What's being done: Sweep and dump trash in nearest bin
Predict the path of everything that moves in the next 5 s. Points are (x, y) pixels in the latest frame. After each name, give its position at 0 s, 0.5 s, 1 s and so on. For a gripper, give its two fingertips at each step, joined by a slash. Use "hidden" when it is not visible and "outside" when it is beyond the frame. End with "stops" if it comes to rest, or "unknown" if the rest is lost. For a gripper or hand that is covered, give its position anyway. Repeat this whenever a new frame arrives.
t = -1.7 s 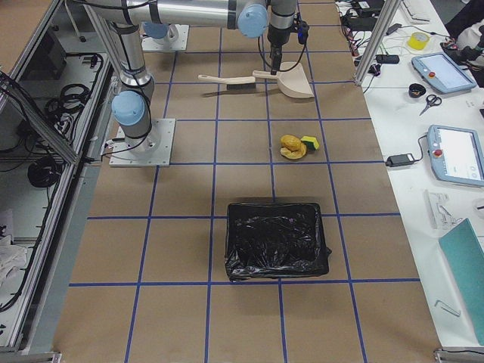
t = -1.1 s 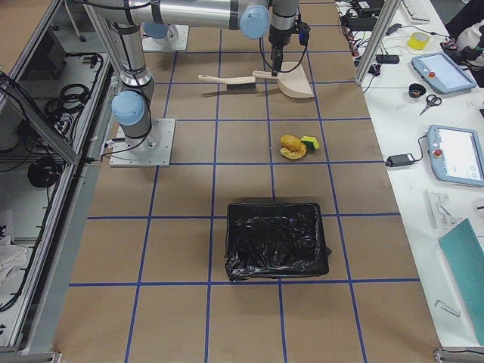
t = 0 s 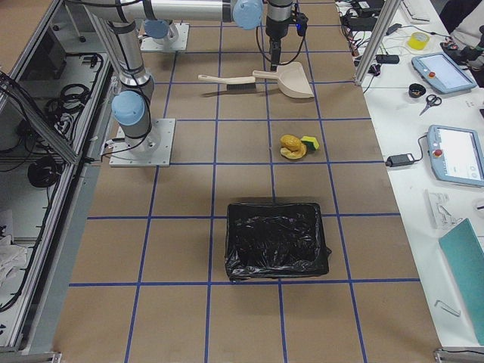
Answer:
robot's left gripper: outside outside outside outside/(244, 5) (238, 5)/(239, 13) (230, 15)/(230, 23) (228, 24)/(227, 33) (226, 35)/(226, 44) (222, 44)/(221, 53) (220, 49)/(219, 59) (218, 54)/(217, 64)
robot's right gripper: (272, 55)/(273, 70) (274, 55)/(274, 70) (281, 55)/(281, 69) (283, 53)/(285, 67) (272, 64)/(275, 76) (259, 70)/(262, 82) (260, 71)/(263, 82) (262, 72)/(265, 82) (262, 74)/(264, 80) (263, 74)/(264, 79) (273, 68)/(275, 73)

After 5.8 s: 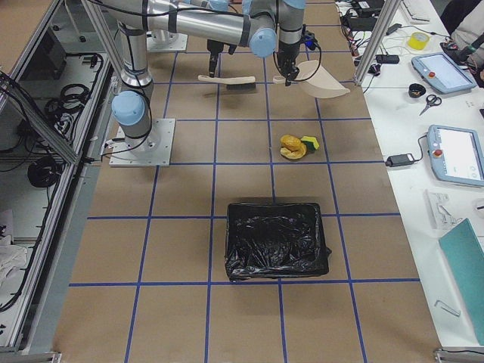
beige dustpan: (318, 79) (312, 102) (307, 124) (302, 144) (298, 158) (296, 168) (296, 174) (295, 173) (293, 171) (292, 169) (290, 168)
beige brush with black bristles: (231, 82) hidden hidden hidden (244, 79) (252, 81) (266, 84) (289, 92) (296, 100) (299, 108) (301, 114)
robot's left gripper: (214, 66)/(212, 76) (210, 73)/(208, 83) (209, 77)/(208, 84) (210, 80)/(209, 83) (216, 76)/(215, 80) (232, 76)/(231, 79) (251, 86)/(251, 89) (269, 94)/(270, 97) (280, 102)/(281, 106) (282, 110)/(283, 113) (275, 116)/(277, 119)
robot's right gripper: (284, 81)/(288, 85) (288, 101)/(294, 105) (287, 131)/(294, 134) (278, 162)/(287, 165) (281, 181)/(290, 184) (284, 192)/(293, 194) (285, 199)/(294, 201) (285, 197)/(294, 199) (283, 195)/(292, 196) stops

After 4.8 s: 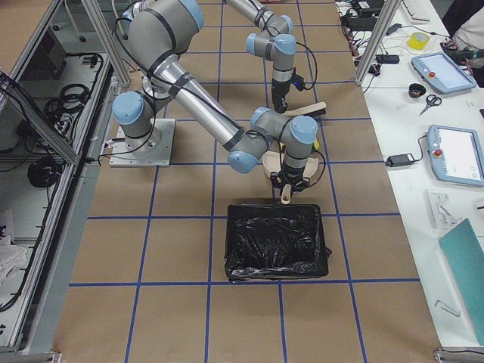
beige brush with black bristles: (301, 113) (300, 118) (299, 123) (297, 129) (286, 139) (276, 149) (292, 137) (308, 126) (316, 124) stops
yellow-green sponge: (310, 143) (310, 143) (310, 143) (310, 143) (314, 148) (318, 153) (316, 150) (315, 147) stops
robot's left gripper: (277, 114)/(279, 117) (271, 119)/(273, 123) (273, 125)/(274, 129) (268, 136)/(269, 139) (260, 143)/(261, 146) (249, 147)/(249, 150) (261, 131)/(261, 134) (281, 123)/(280, 127) (294, 119)/(294, 123) (296, 122)/(296, 126) (294, 126)/(294, 129)

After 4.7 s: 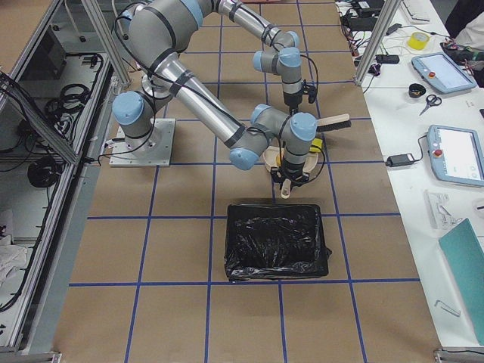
beige dustpan: (290, 163) (291, 163) (291, 163) (292, 163) (293, 163) (293, 163) (294, 162) (295, 161) (295, 158) (296, 156) (304, 142)
beige brush with black bristles: (324, 123) (316, 124) (309, 124) (307, 129) (302, 133) (294, 137) (286, 141) (284, 135) (292, 112) (299, 89) (297, 65)
yellow-green sponge: (315, 146) (315, 146) (315, 146) (315, 146) (315, 146) hidden hidden hidden hidden hidden (318, 124)
curved croissant piece: (287, 161) (287, 161) (287, 161) (289, 161) (290, 161) hidden hidden hidden hidden (302, 157) (307, 147)
robot's left gripper: (296, 123)/(296, 127) (290, 125)/(290, 129) (284, 116)/(282, 120) (282, 117)/(280, 121) (276, 125)/(275, 129) (262, 138)/(261, 141) (249, 140)/(247, 143) (256, 126)/(255, 130) (266, 106)/(265, 110) (275, 83)/(273, 87) (275, 55)/(275, 59)
robot's right gripper: (281, 188)/(289, 190) (281, 188)/(289, 190) (281, 188)/(289, 190) (282, 188)/(291, 190) (284, 189)/(292, 190) (283, 188)/(292, 190) (283, 187)/(291, 189) (283, 186)/(291, 188) (282, 184)/(290, 186) (283, 181)/(291, 183) (285, 171)/(293, 173)

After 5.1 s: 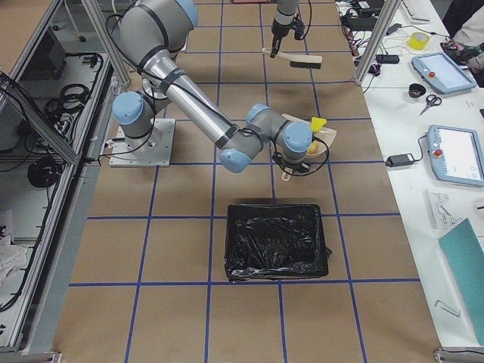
beige dustpan: (306, 138) (319, 120) (328, 112) (326, 126) (304, 155) (281, 184) (259, 213) (259, 234) (262, 245) (265, 248) (269, 251)
beige brush with black bristles: (296, 59) (277, 59) (259, 61) (245, 69) (242, 71) (240, 73) stops
yellow-green sponge: (318, 124) (335, 107) (345, 100) (342, 114) (318, 140) (293, 167) (268, 193) (268, 211) hidden hidden hidden
orange-yellow oval food piece: hidden hidden (315, 114) (315, 127) (292, 158) (269, 189) (245, 220) (247, 235) (247, 237) (245, 232) (243, 227)
curved croissant piece: (309, 144) (322, 126) (330, 118) (328, 131) (306, 160) (284, 190) (261, 220) (261, 236) (265, 243) (269, 244) (273, 246)
robot's left gripper: (273, 53)/(273, 57) (257, 50)/(257, 54) (237, 57)/(237, 60) (223, 65)/(223, 68) (218, 69)/(217, 72) (216, 70)/(215, 73) (216, 69)/(215, 74) (222, 59)/(221, 71) (250, 32)/(251, 43) (263, 13)/(264, 23) (258, 10)/(258, 20)
robot's right gripper: (286, 168)/(293, 171) (292, 149)/(299, 153) (299, 144)/(306, 148) (296, 160)/(304, 165) (277, 189)/(286, 194) (246, 224)/(256, 229) (230, 254)/(241, 258) (229, 280)/(241, 283) (244, 280)/(257, 282) (252, 284)/(265, 286) (252, 287)/(265, 289)

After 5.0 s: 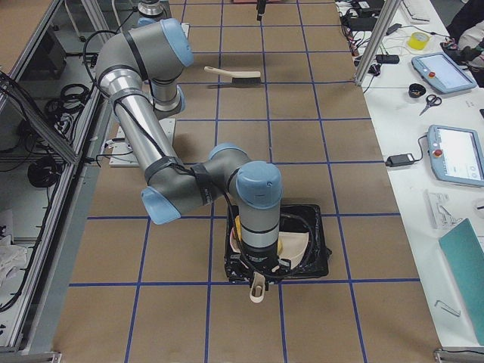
beige dustpan: (268, 251) (270, 252) (271, 252) (273, 253) (296, 217) (319, 179) (342, 142) (340, 116) (335, 91) (319, 83) (302, 76)
orange-yellow oval food piece: (243, 227) hidden hidden hidden hidden hidden (265, 235) stops
curved croissant piece: (273, 246) hidden hidden hidden hidden hidden (283, 227) stops
robot's left gripper: (258, 10)/(259, 20) (255, 11)/(256, 21) (255, 12)/(256, 21) (258, 5)/(257, 14) outside/(254, 3) outside/(255, 1) outside stops
robot's right gripper: (252, 287)/(265, 289) (249, 287)/(262, 290) (253, 282)/(266, 286) (246, 269)/(259, 274) (247, 262)/(260, 266) (281, 217)/(293, 221) (308, 155)/(318, 159) (309, 111)/(316, 116) (290, 80)/(293, 85) (278, 66)/(279, 71) (271, 67)/(272, 72)

